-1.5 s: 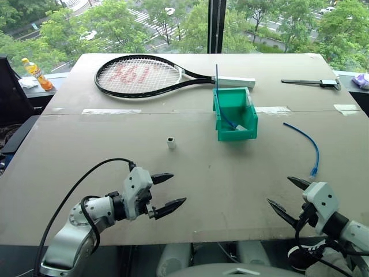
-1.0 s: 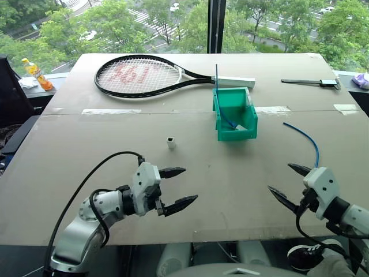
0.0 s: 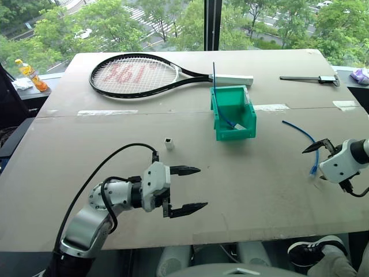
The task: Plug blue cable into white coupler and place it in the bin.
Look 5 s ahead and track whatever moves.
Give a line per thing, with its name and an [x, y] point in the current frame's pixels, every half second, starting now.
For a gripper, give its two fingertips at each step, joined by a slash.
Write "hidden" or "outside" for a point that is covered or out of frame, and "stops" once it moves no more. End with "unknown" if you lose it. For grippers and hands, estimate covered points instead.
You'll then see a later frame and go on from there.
blue cable: [314, 145] [290, 147] [267, 148] [256, 149] [256, 149] [259, 148] [273, 141] [287, 133] [286, 133] [282, 131] [279, 127]
left gripper: [201, 170]/[208, 203] [196, 168]/[204, 199] [191, 166]/[200, 195] [189, 159]/[200, 185] [207, 149]/[215, 174] [227, 144]/[233, 166] [238, 141]/[242, 155] [250, 137]/[250, 143] [249, 137]/[250, 143] [220, 132]/[225, 141] [174, 124]/[185, 136]
right gripper: [302, 153]/[319, 177] [273, 154]/[285, 171] [244, 156]/[250, 165] [232, 152]/[229, 171] [255, 147]/[246, 176] [280, 167]/[263, 189] [267, 157]/[256, 167] [254, 148]/[248, 145] [254, 134]/[252, 139] [251, 133]/[250, 138] [249, 132]/[247, 137]

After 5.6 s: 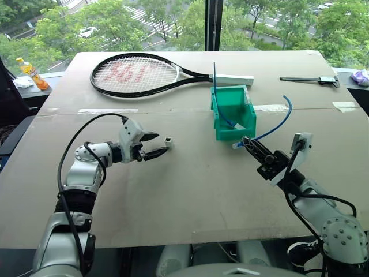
blue cable: [273, 129] [277, 130] [270, 125] [233, 118] [207, 126] [206, 127] [201, 130] [194, 136] [190, 143] [187, 135] [185, 91]
white coupler: [170, 143] [167, 140] [190, 155] [211, 167] [213, 166] [214, 166] [214, 166] [214, 166] [214, 167] [214, 162] [217, 129]
left gripper: [159, 134]/[170, 148] [171, 138]/[175, 143] [196, 154]/[198, 160] [216, 166]/[217, 173] [218, 166]/[219, 173] [218, 166]/[220, 173] [219, 166]/[220, 173] [219, 166]/[220, 173] [219, 166]/[220, 173] [219, 160]/[221, 167] [222, 127]/[225, 134]
right gripper: [244, 137]/[242, 141] [246, 138]/[244, 144] [244, 143]/[242, 148] [224, 150]/[222, 155] [210, 154]/[209, 160] [211, 154]/[211, 159] [211, 153]/[210, 159] [211, 156]/[210, 162] [210, 159]/[210, 166] [218, 153]/[214, 168] [260, 138]/[244, 158]

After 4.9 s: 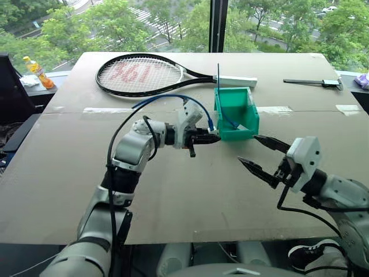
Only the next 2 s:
blue cable: [180, 98] [208, 67] [233, 77] [234, 76] [238, 77]
white coupler: [213, 133] [231, 110] [233, 117] [235, 117] [239, 118]
left gripper: [218, 132]/[221, 138] [240, 110]/[242, 114] [232, 104]/[242, 110] [195, 122]/[209, 133] [160, 151]/[172, 167]
right gripper: [253, 136]/[238, 157] [289, 149]/[267, 164] [302, 138]/[273, 154] [306, 135]/[279, 155] [307, 148]/[286, 168]

